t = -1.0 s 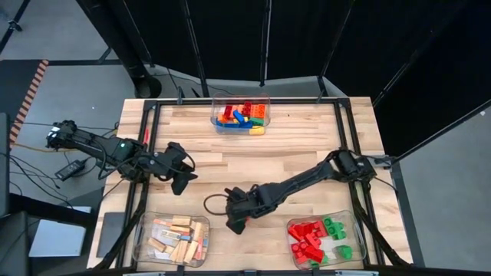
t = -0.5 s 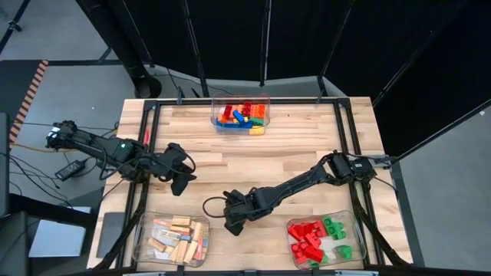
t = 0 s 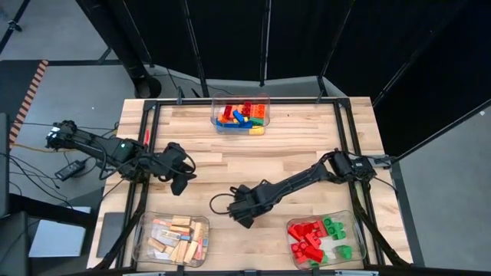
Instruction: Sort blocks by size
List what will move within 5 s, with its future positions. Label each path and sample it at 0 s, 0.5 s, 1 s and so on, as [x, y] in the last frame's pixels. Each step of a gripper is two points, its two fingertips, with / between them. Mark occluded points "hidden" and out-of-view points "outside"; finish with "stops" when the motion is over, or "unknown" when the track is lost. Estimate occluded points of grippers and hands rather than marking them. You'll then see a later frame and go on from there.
large red toy brick: hidden [214, 212] [210, 204] [210, 204] [210, 203] [210, 200] [211, 195] [243, 189] hidden hidden [333, 250]
robot's left gripper: [194, 169]/[196, 176] [194, 168]/[197, 175] [194, 168]/[197, 174] [194, 168]/[197, 174] [194, 167]/[197, 174] [177, 149]/[180, 155] [190, 161]/[190, 167] [187, 166]/[185, 173] [185, 164]/[183, 171] [191, 166]/[189, 172] [191, 165]/[190, 171]
robot's right gripper: [253, 206]/[255, 203] [258, 198]/[261, 194] [219, 211]/[217, 198] [212, 215]/[212, 198] [209, 212]/[211, 196] [210, 204]/[213, 195] [213, 201]/[216, 193] [246, 193]/[246, 183] [308, 227]/[310, 216] [319, 242]/[321, 229] [299, 214]/[303, 201]

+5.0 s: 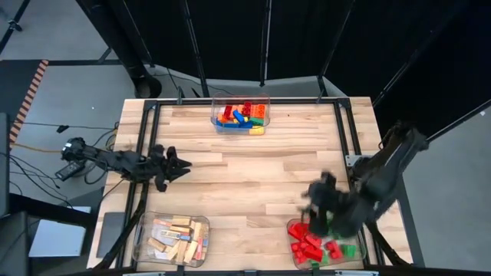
robot's right gripper: [299, 214]/[303, 201] [329, 180]/[324, 165] [379, 146]/[369, 134] [333, 186]/[325, 175] [332, 204]/[322, 196] [305, 170]/[304, 160] [306, 158]/[305, 148] stops

